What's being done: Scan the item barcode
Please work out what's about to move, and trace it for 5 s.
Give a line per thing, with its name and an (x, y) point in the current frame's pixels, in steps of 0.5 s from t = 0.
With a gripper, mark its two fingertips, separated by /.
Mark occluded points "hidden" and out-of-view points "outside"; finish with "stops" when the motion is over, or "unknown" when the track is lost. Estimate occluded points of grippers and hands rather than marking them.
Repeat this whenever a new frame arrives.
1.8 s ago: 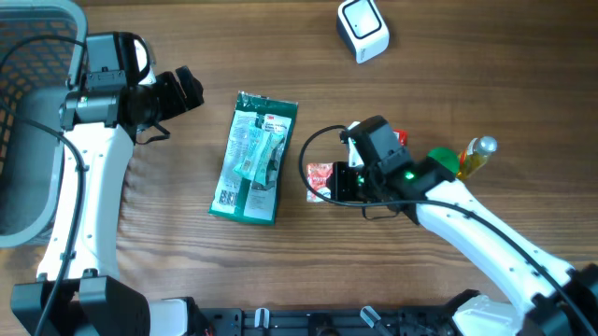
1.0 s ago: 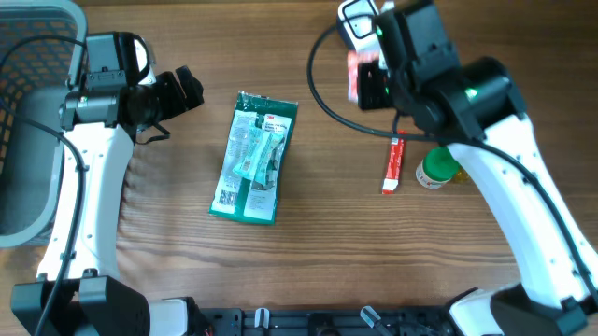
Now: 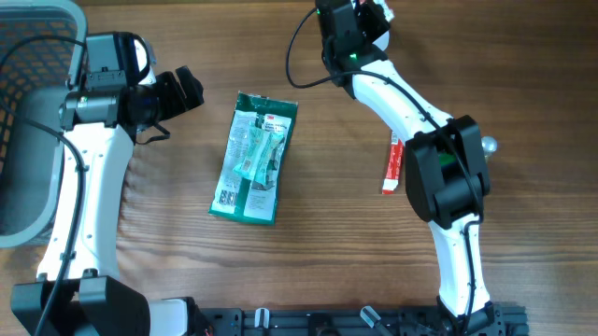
small pink tissue pack: (377, 13) (388, 11) (383, 119) (376, 159) (376, 177) (378, 179) (382, 180) (389, 181) stops
robot's left gripper: (154, 107)/(197, 89) (154, 107)/(197, 88) (154, 107)/(197, 89) (154, 107)/(197, 88) (154, 107)/(197, 89) (154, 107)/(197, 89) (154, 107)/(197, 89) (154, 107)/(197, 88) (154, 107)/(197, 89) (198, 128)/(205, 125) (243, 153)/(255, 151)
robot's right gripper: (377, 10)/(377, 9) (392, 10)/(393, 9) (388, 121)/(389, 121) (375, 172)/(376, 172) (366, 169)/(389, 173) (363, 171)/(363, 171) (369, 183)/(371, 183) (293, 153)/(305, 155) (279, 139)/(296, 143) (276, 140)/(297, 144) (266, 148)/(282, 152)

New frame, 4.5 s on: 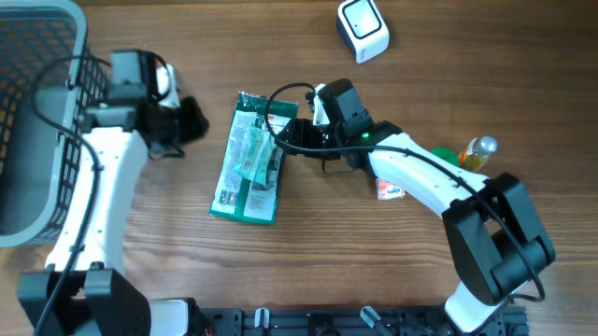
robot's left gripper: (198, 128)/(205, 125) (243, 153)/(255, 151) (241, 158)/(249, 157) (243, 160)/(251, 159) (238, 157)/(250, 155) (243, 139)/(243, 139) (243, 159)/(243, 159) (241, 161)/(241, 161) (241, 161)/(241, 161) (241, 160)/(241, 160) (239, 151)/(239, 151)
robot's right gripper: (276, 140)/(297, 144) (266, 148)/(282, 152) (264, 148)/(276, 152) (268, 150)/(272, 152) (265, 149)/(273, 151) (267, 144)/(267, 144) (267, 122)/(267, 122) (260, 132)/(261, 132) (256, 134)/(256, 134) (268, 137)/(268, 137) (266, 135)/(269, 135)

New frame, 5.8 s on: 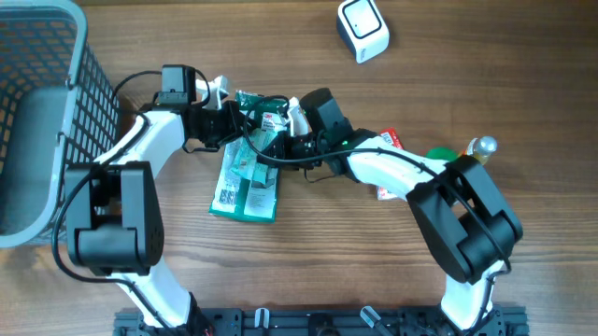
robot's left gripper: (255, 128)/(255, 128) (259, 132)/(259, 132) (241, 131)/(241, 131) (239, 149)/(240, 149) (234, 158)/(235, 158) (232, 161)/(233, 161) (224, 142)/(225, 142) (240, 171)/(240, 170) stops
robot's right gripper: (259, 160)/(259, 160) (260, 170)/(260, 170) (254, 167)/(258, 168) (255, 151)/(264, 152) (271, 128)/(282, 129) (268, 129)/(282, 130) (263, 134)/(277, 135) (261, 135)/(277, 136) (259, 137)/(274, 138) (255, 143)/(269, 144) (254, 147)/(265, 147)

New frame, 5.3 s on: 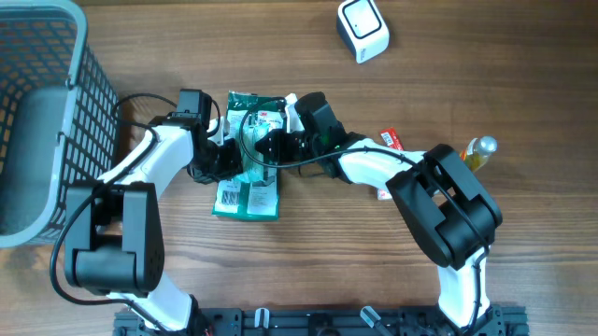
light teal packet: (251, 154) (251, 153) (251, 152) (251, 153) (251, 153) (251, 154) (276, 141) (306, 124) (340, 85) (351, 17) (363, 9)
robot's left gripper: (238, 173)/(239, 172) (239, 171)/(239, 171) (228, 133)/(230, 132) (166, 124)/(210, 112) stops
robot's right gripper: (257, 147)/(261, 147) (253, 151)/(258, 151) (255, 149)/(257, 149) (261, 146)/(263, 146) (260, 148)/(262, 148) (259, 150)/(260, 150) (269, 144)/(271, 145) (314, 142)/(316, 142) (348, 90)/(352, 88) outside outside

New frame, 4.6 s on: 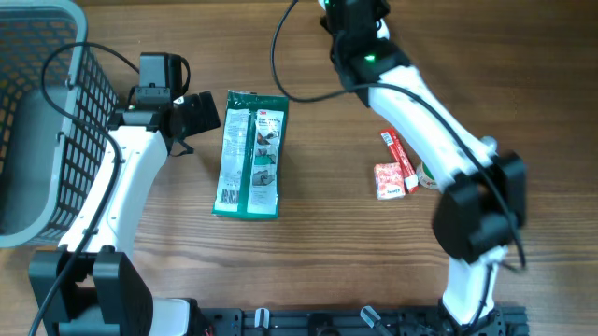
light teal packet: (351, 9) (366, 9) (366, 13) hidden (364, 176) stops
robot's left gripper: (163, 124)/(208, 112) (163, 124)/(208, 112) (163, 124)/(208, 112) (163, 124)/(208, 112) (163, 124)/(208, 112) (163, 124)/(208, 112) (163, 124)/(208, 112) (163, 124)/(208, 112) (218, 133)/(219, 133) (218, 165)/(220, 164) (221, 186)/(222, 186)
robot's right gripper: outside (364, 2)/(366, 0) (354, 18)/(356, 16) (365, 83)/(368, 82) (364, 169)/(369, 169) (343, 148)/(375, 149) (282, 158)/(313, 157) (271, 148)/(304, 146) (277, 146)/(312, 143) (284, 143)/(317, 142) (284, 145)/(318, 144)

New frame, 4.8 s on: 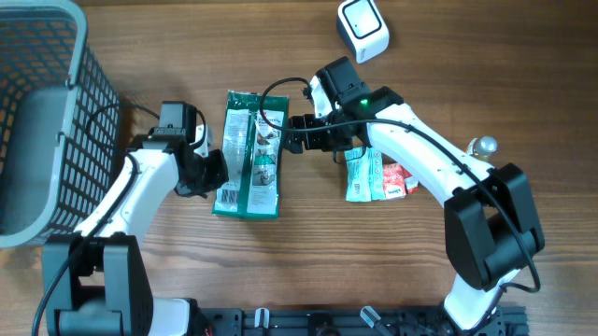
green 3M package: (251, 155) (251, 155) (252, 154) (253, 153) (254, 153) (253, 153) (249, 151) (253, 152) (265, 149) (274, 146) (282, 140)
robot's left gripper: (221, 181)/(221, 181) (222, 177)/(222, 177) (225, 178)/(225, 178) (238, 178)/(238, 178) (239, 180)/(239, 180) (238, 181)/(238, 181) (236, 182)/(236, 182) (233, 158)/(235, 157) (195, 154)/(210, 150) (181, 157)/(223, 147) (181, 157)/(223, 148)
robot's right gripper: (284, 144)/(317, 143) (284, 145)/(317, 144) (283, 156)/(312, 156) (282, 157)/(311, 157) (278, 160)/(305, 159) (257, 168)/(280, 168) (256, 168)/(263, 168) (260, 169)/(261, 169) (278, 164)/(278, 164) (283, 165)/(283, 165) (285, 167)/(286, 167)

